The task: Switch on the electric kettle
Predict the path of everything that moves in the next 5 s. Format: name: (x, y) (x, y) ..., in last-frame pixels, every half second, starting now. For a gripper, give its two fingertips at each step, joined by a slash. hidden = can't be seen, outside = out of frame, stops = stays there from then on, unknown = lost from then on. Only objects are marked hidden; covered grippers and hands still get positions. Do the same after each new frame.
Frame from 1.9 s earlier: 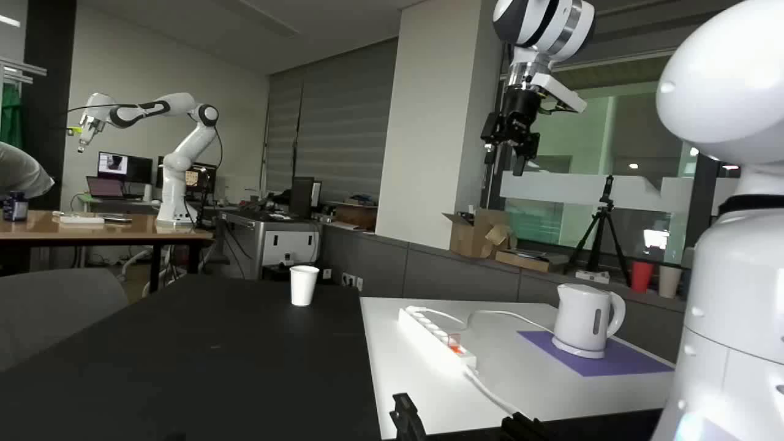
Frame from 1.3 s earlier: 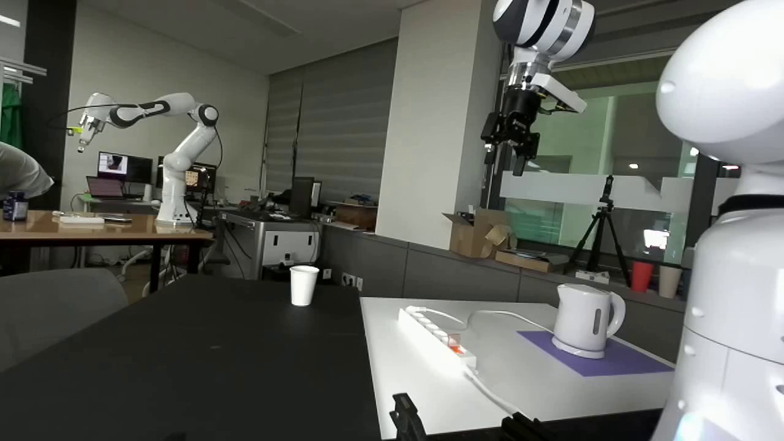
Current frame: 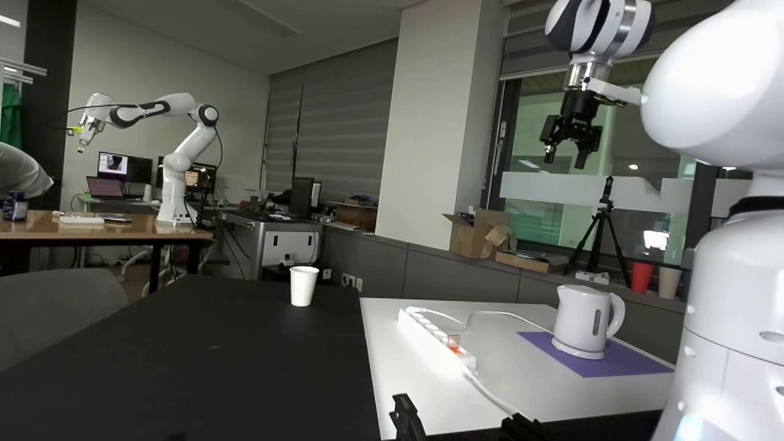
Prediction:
gripper: (577, 168)/(550, 163) (627, 168)/(599, 166) (676, 166)/(647, 160) (683, 167)/(654, 159) (683, 167)/(654, 159) (669, 176)/(641, 169) (646, 212)/(620, 206) (643, 230)/(628, 228) (643, 239)/(642, 239) (646, 245)/(646, 245) (646, 245)/(646, 245)

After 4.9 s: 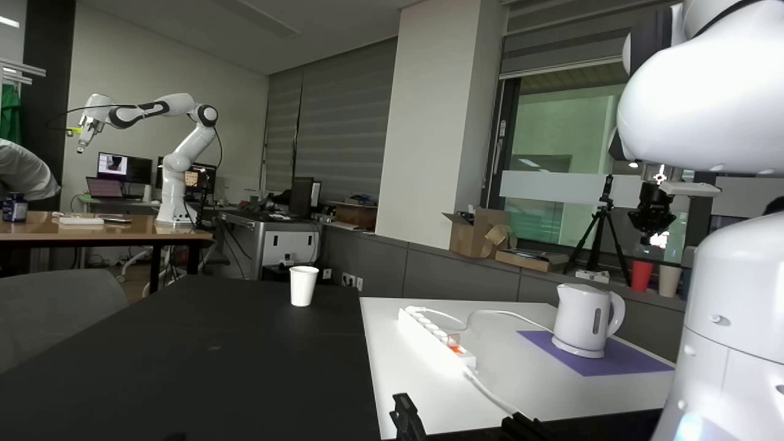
gripper: (646, 245)/(646, 245) (646, 246)/(646, 246) (647, 262)/(647, 262) (648, 283)/(648, 283) (636, 289)/(636, 289) (626, 290)/(626, 290) (623, 293)/(623, 293) stops

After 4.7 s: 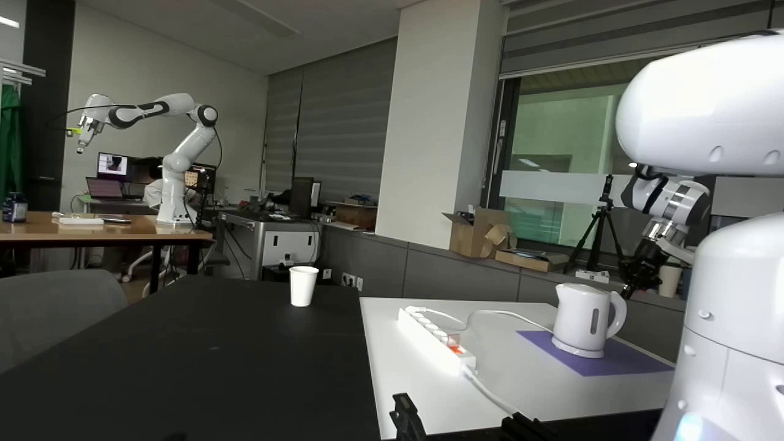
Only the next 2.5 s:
gripper: (625, 298)/(625, 298) (625, 298)/(624, 297) (618, 291)/(618, 290) (615, 267)/(615, 266) (621, 264)/(611, 263) (624, 268)/(602, 268)

